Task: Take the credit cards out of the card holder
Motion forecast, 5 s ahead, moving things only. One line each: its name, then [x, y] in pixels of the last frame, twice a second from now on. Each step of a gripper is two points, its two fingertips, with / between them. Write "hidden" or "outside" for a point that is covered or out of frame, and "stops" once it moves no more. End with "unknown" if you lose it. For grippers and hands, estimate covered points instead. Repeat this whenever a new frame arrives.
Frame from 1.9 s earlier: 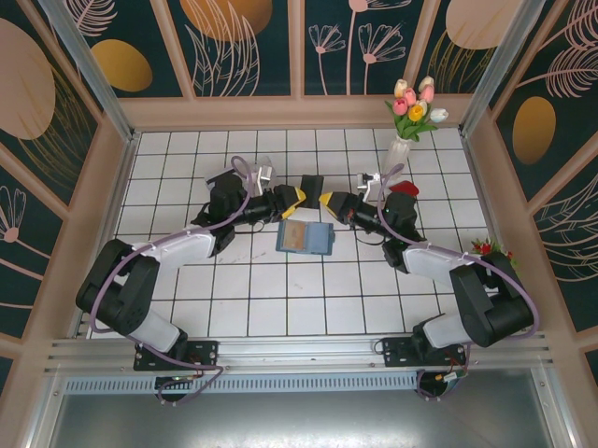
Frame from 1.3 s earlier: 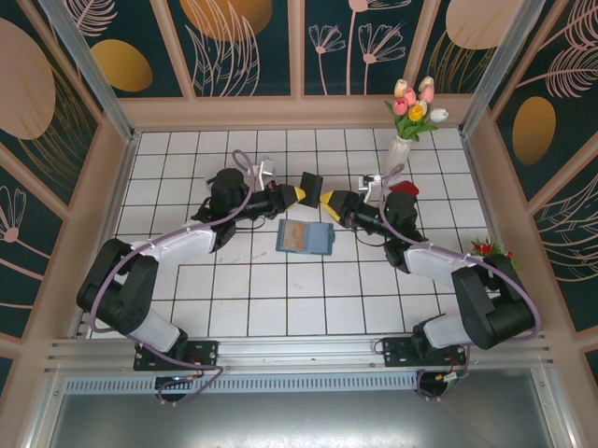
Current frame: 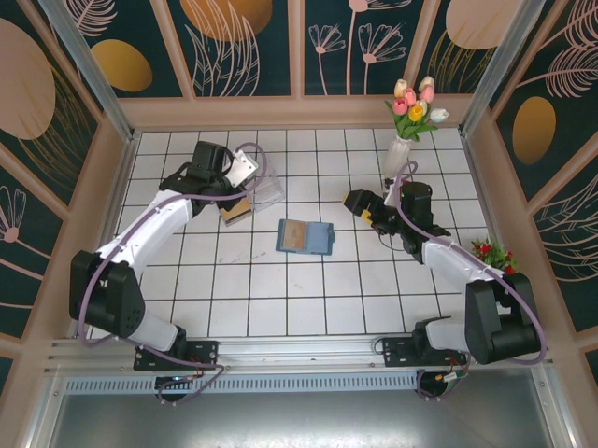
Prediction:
robot's left gripper: [239, 186]/[239, 186] [227, 199]/[228, 200] [226, 200]/[226, 201] [227, 193]/[227, 194] [226, 194]/[226, 195] [219, 192]/[224, 199] [216, 187]/[226, 197] [206, 167]/[234, 172] [201, 192]/[230, 186] [213, 191]/[238, 183] [239, 199]/[260, 190]
robot's right gripper: [338, 208]/[353, 215] [337, 206]/[352, 213] [337, 207]/[350, 213] [336, 205]/[349, 212] [336, 205]/[349, 213] [335, 206]/[348, 213] [334, 206]/[348, 214] [297, 215]/[319, 218] [282, 238]/[299, 240] [284, 236]/[299, 239] [287, 238]/[302, 239]

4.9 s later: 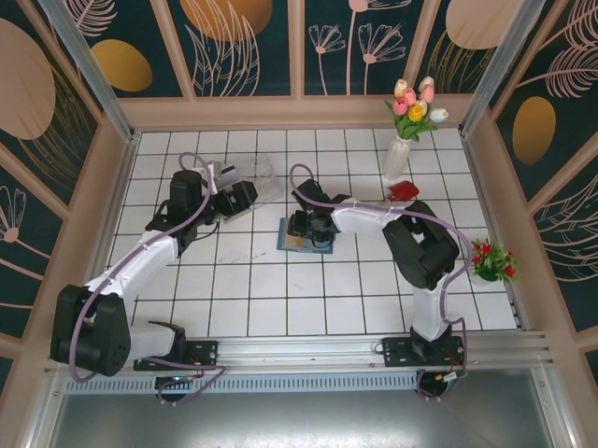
robot's left gripper: [233, 198]/[256, 189] [250, 214]/[269, 203] [270, 226]/[281, 220] [283, 234]/[292, 229] [285, 237]/[291, 234] [283, 241]/[291, 237] [285, 242]/[292, 238] [286, 242]/[293, 239] [286, 234]/[294, 232] [288, 244]/[294, 241] [285, 243]/[293, 241]

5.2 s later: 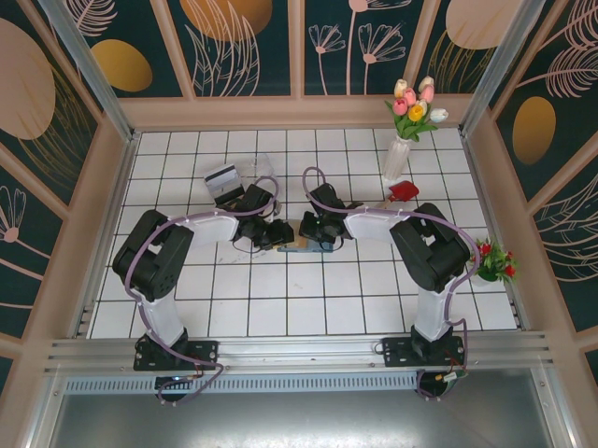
gold credit card: [298, 234] [298, 234] [298, 234] [298, 234] [299, 234] [300, 234] [305, 236] [312, 236] [319, 235] stops
robot's left gripper: [286, 244]/[294, 241] [288, 244]/[295, 241] [285, 242]/[293, 239] [286, 244]/[293, 241] [288, 245]/[295, 242] [290, 245]/[297, 242] [295, 241]/[302, 238] [301, 237]/[308, 234] [315, 237]/[324, 232] [300, 227]/[323, 218] [275, 223]/[299, 213]
robot's right gripper: [296, 239]/[300, 239] [296, 238]/[300, 239] [299, 238]/[301, 239] [300, 238]/[301, 239] [300, 238]/[301, 238] [300, 237]/[302, 238] [301, 235]/[307, 237] [308, 220]/[319, 223] [328, 221]/[341, 228] [329, 225]/[339, 229] [316, 231]/[321, 232]

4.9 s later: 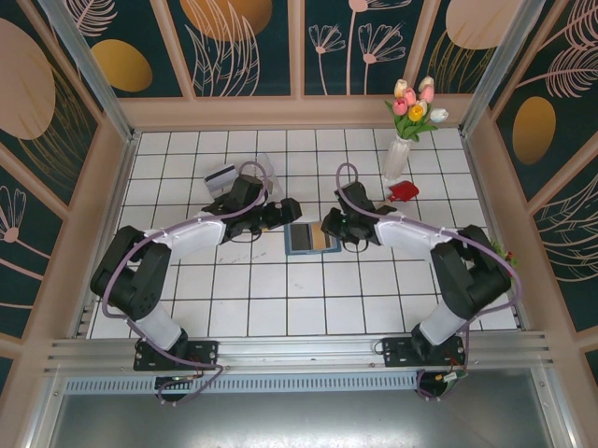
gold credit card: [320, 236] [323, 236] [324, 237] [324, 238] [324, 238] [324, 238] [324, 237] [323, 236] [322, 235] [315, 234] [301, 231]
robot's left gripper: [276, 222]/[300, 212] [277, 223]/[300, 212] [287, 228]/[306, 217] [297, 228]/[308, 222] [313, 231]/[318, 228] [315, 238]/[321, 235] [315, 238]/[321, 235] [315, 239]/[321, 236] [315, 238]/[316, 238] [309, 235]/[309, 235] [295, 231]/[296, 231]
robot's right gripper: [318, 233]/[324, 234] [315, 229]/[321, 230] [319, 230]/[325, 231] [319, 242]/[322, 242] [328, 244]/[329, 245] [326, 244]/[328, 244] [325, 242]/[326, 242] [324, 241]/[325, 241] [324, 241]/[325, 241] [324, 241]/[325, 241] [322, 236]/[326, 238]

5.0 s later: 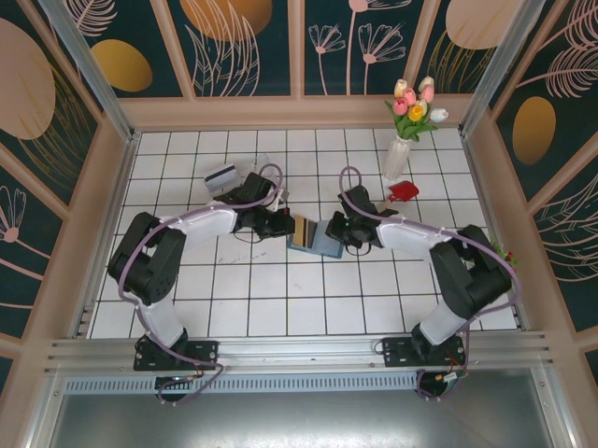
gold credit card: [301, 231] [294, 205] [306, 189] [310, 191] [310, 179] [305, 169] [298, 165] [294, 163] [290, 161] [275, 172] [254, 191]
robot's left gripper: [296, 231]/[296, 231] [290, 208]/[290, 208] [300, 192]/[301, 192] [303, 194]/[303, 194] [301, 190]/[304, 189] [288, 180]/[294, 173] [291, 170]/[293, 166] [297, 165]/[297, 165] [291, 158]/[291, 158] [269, 168]/[270, 168] [243, 200]/[244, 200]
robot's right gripper: [322, 237]/[326, 238] [310, 208]/[326, 210] [315, 187]/[324, 184] [313, 186]/[313, 184] [312, 177]/[312, 177] [305, 161]/[305, 161] [305, 159]/[305, 160] [306, 161]/[305, 161] [318, 171]/[326, 179] [336, 189]/[350, 195] [340, 191]/[353, 197]

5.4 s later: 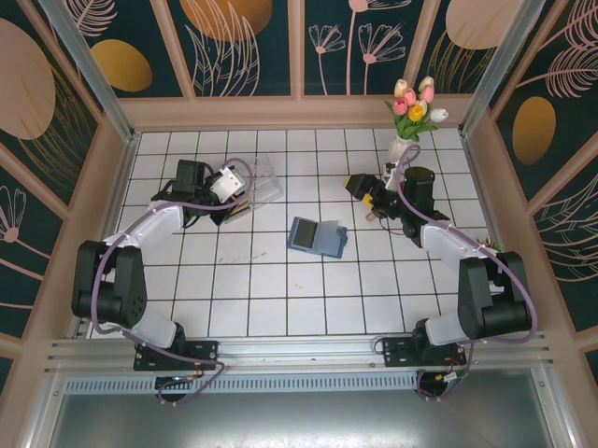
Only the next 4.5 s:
blue card holder: [317, 238] [317, 238] [317, 238] [317, 238] [317, 238] [317, 238] [317, 238] [309, 241] [301, 244] [301, 244]
robot's left gripper: [236, 202]/[237, 203] [235, 203]/[235, 203] [237, 201]/[238, 201] [233, 201]/[236, 205] [229, 170]/[238, 179] [215, 169]/[238, 176] [198, 179]/[228, 177] [178, 193]/[207, 178] [192, 205]/[218, 190] [236, 225]/[252, 216]
robot's right gripper: [340, 191]/[353, 198] [340, 191]/[353, 198] [340, 191]/[353, 198] [340, 193]/[352, 200] [328, 201]/[345, 207] [297, 227]/[314, 229] [290, 233]/[309, 234] [282, 241]/[300, 237] [285, 241]/[299, 240] [286, 241]/[294, 242]

